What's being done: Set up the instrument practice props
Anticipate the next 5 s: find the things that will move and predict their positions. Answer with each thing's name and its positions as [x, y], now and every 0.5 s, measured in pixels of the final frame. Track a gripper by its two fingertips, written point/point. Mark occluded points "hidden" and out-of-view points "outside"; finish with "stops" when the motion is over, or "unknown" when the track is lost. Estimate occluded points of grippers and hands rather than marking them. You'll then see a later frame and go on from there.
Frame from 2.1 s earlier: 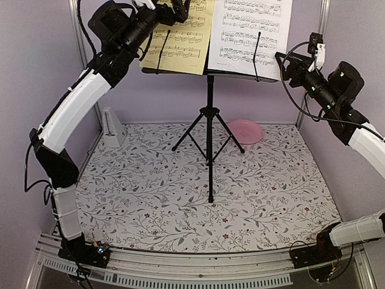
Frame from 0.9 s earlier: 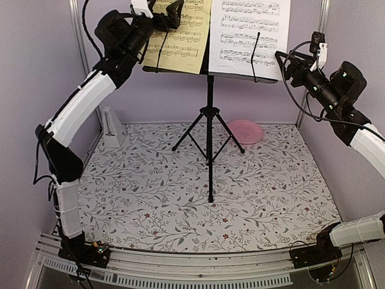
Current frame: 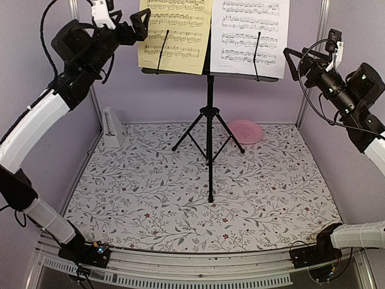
white metronome: [113, 129] [113, 129] [113, 129] [113, 129] [114, 129] [128, 134] [148, 156] [167, 177] [175, 183] stops
clear metronome cover: [109, 123] [109, 123] [109, 123] [109, 123] [109, 123] [123, 127] [142, 149] [163, 172] [172, 178] stops
robot's left gripper: [121, 13]/[148, 12] [89, 86]/[112, 79] [85, 108]/[104, 103] [97, 111]/[114, 109] [104, 120]/[116, 119] [116, 123]/[127, 123] [132, 139]/[145, 139] [154, 167]/[169, 168] [162, 171]/[184, 171] [126, 160]/[147, 154] [136, 187]/[153, 185]
robot's right gripper: [286, 50]/[303, 50] [281, 93]/[298, 92] [269, 120]/[282, 118] [265, 123]/[278, 119] [264, 123]/[275, 121] [262, 128]/[274, 125] [259, 139]/[269, 136] [254, 147]/[263, 143] [249, 151]/[258, 147] [245, 152]/[255, 148] [234, 150]/[244, 146]

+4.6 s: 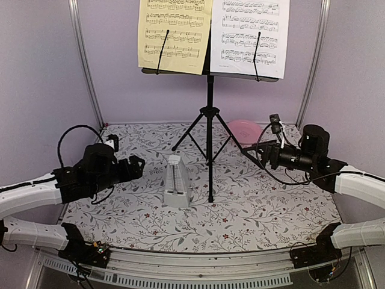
white metronome: [177, 184] [177, 184] [181, 184] [181, 184] [181, 184] [181, 184] [181, 189] [182, 195] [182, 199] stops
clear metronome cover: [174, 179] [174, 179] [179, 179] [179, 179] [179, 179] [180, 179] [182, 184] [185, 190] [186, 194] stops
robot's left gripper: [125, 168]/[145, 163] [142, 189]/[159, 189] [165, 204]/[179, 208] [164, 200]/[176, 206] [135, 176]/[150, 176] [124, 176]/[143, 174] [129, 179]/[148, 180] [144, 194]/[158, 206] [153, 207]/[165, 225] [165, 207]/[178, 224] [166, 207]/[177, 221]
robot's right gripper: [243, 151]/[252, 147] [231, 150]/[242, 146] [216, 151]/[228, 147] [179, 161]/[198, 155] [160, 161]/[188, 160] [170, 169]/[192, 169] [170, 173]/[187, 169] [173, 183]/[186, 175] [175, 188]/[186, 178] stops

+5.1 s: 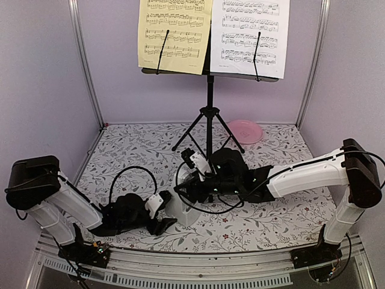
white metronome: [183, 201] [183, 202] [182, 204] [181, 204] [181, 204] [181, 204] [181, 204] [182, 205] [181, 208] stops
clear metronome cover: [187, 196] [187, 197] [186, 199] [186, 199] [186, 199] [186, 199] [186, 199] [186, 200] [182, 204] [177, 207] [177, 207]
robot's left gripper: [167, 207]/[177, 221] [167, 208]/[175, 220] [160, 201]/[173, 217] [154, 211]/[161, 216] [157, 214]/[162, 217] [157, 209]/[162, 212] [158, 204]/[162, 206] [158, 214]/[162, 216] [163, 207]/[167, 209] [166, 188]/[172, 191] [156, 204]/[161, 207]
robot's right gripper: [175, 189]/[185, 179] [175, 189]/[185, 180] [168, 190]/[184, 176] [204, 165]/[214, 159] [201, 186]/[207, 182] [196, 194]/[201, 190] [193, 198]/[198, 195] [194, 199]/[199, 196] [194, 207]/[199, 203] [197, 215]/[202, 210] [195, 224]/[199, 219]

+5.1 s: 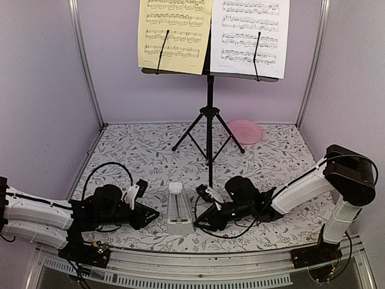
white metronome: [179, 210] [178, 208] [176, 204] [174, 202] [173, 200] [173, 200] [166, 199] [162, 185] [168, 178] [172, 174] [176, 176]
clear metronome cover: [177, 207] [175, 204] [172, 200] [170, 197] [169, 196] [169, 196] [162, 195] [157, 184] [162, 180] [167, 178] [166, 173]
robot's left gripper: [155, 212]/[159, 214] [163, 230]/[167, 232] [159, 219]/[165, 221] [151, 197]/[167, 205] [159, 188]/[180, 197] [162, 185]/[185, 192] [160, 185]/[175, 194] [160, 166]/[176, 176] [162, 166]/[175, 186] [163, 165]/[176, 190] [168, 168]/[181, 195]
robot's right gripper: [195, 225]/[199, 220] [193, 226]/[198, 221] [186, 226]/[190, 221] [191, 227]/[196, 219] [200, 215]/[206, 206] [200, 214]/[206, 204] [200, 212]/[207, 201] [189, 202]/[199, 189] [192, 206]/[202, 190] [192, 206]/[198, 191] [188, 199]/[191, 188]

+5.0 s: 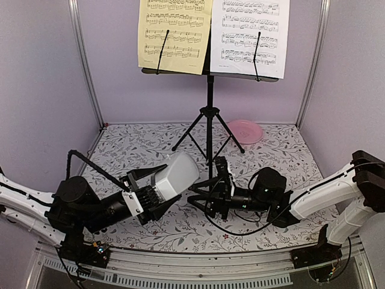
white metronome: [176, 176] [178, 177] [178, 177] [179, 177] [180, 176] [181, 176] [182, 177] [182, 180] [180, 179] [170, 166] [169, 175]
robot's left gripper: [168, 168]/[180, 195] [168, 169]/[182, 197] [168, 169]/[182, 197] [168, 170]/[182, 198] [167, 172]/[180, 199] [166, 171]/[180, 198] [167, 173]/[180, 200] [167, 175]/[180, 202] [168, 178]/[180, 204] [157, 159]/[173, 183] [160, 159]/[175, 172]
robot's right gripper: [188, 199]/[191, 188] [189, 195]/[190, 189] [191, 192]/[192, 188] [192, 190]/[192, 190] [198, 189]/[198, 188] [200, 187]/[200, 187] [201, 188]/[201, 188] [200, 191]/[200, 191] [199, 193]/[199, 193] [207, 173]/[204, 173] [212, 182]/[214, 178]

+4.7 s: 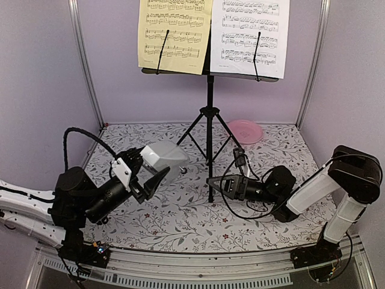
white metronome: [166, 161] [171, 183] [182, 198] [184, 204] [184, 205] stops
clear metronome cover: [158, 167] [165, 181] [175, 194] [177, 200] [177, 202] [177, 202] [177, 202] [175, 202] [173, 202] [168, 200] [158, 196]
robot's left gripper: [152, 149]/[169, 168] [163, 166]/[178, 178] [176, 181]/[187, 193] [176, 181]/[188, 195] [173, 177]/[184, 192] [172, 180]/[181, 194] [175, 180]/[181, 189] [172, 182]/[178, 191] [170, 183]/[175, 192] [163, 182]/[168, 191] [144, 174]/[151, 180]
robot's right gripper: [209, 181]/[207, 181] [210, 179]/[214, 173] [205, 178]/[213, 170] [199, 168]/[209, 160] [188, 170]/[200, 163] [180, 179]/[195, 171] [180, 178]/[194, 171] [179, 179]/[193, 172] stops

